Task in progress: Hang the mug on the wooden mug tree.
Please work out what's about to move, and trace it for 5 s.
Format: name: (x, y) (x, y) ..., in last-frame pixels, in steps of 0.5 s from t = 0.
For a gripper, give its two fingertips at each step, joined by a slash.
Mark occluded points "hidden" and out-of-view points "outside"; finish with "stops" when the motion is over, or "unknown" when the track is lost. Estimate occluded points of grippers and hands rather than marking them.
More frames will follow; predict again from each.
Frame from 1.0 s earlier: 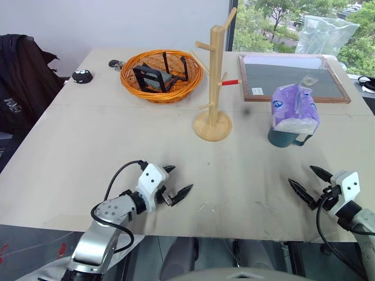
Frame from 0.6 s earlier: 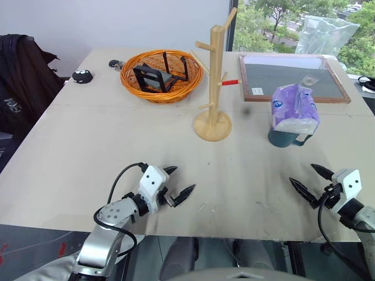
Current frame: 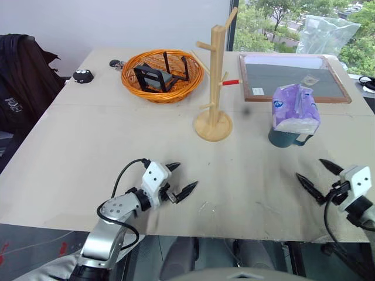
purple tissue pack: (295, 109) (295, 109) (294, 109) (321, 135) (349, 166) (355, 172) stops
teal mug with yellow interior: (291, 128) (291, 128) (291, 128) (291, 128) (291, 128) (291, 128) (290, 128) (289, 129) (282, 131) (257, 112) (237, 97)
left gripper: (181, 163)/(198, 181) (206, 141)/(221, 166) (207, 139)/(224, 164) (216, 142)/(229, 170) (228, 146)/(236, 177) (229, 143)/(238, 173) (226, 138)/(238, 166) (223, 135)/(237, 162) (216, 128)/(232, 152) (198, 121)/(220, 141) (186, 119)/(212, 137)
right gripper: (295, 173)/(319, 159) (289, 128)/(317, 105) (284, 127)/(296, 118) (308, 145)/(324, 139) (337, 171)/(361, 163) (325, 161)/(349, 155) (300, 140)/(322, 135) (296, 138)/(311, 133) (293, 129)/(298, 124) (265, 95)/(266, 91) (242, 76)/(243, 71)

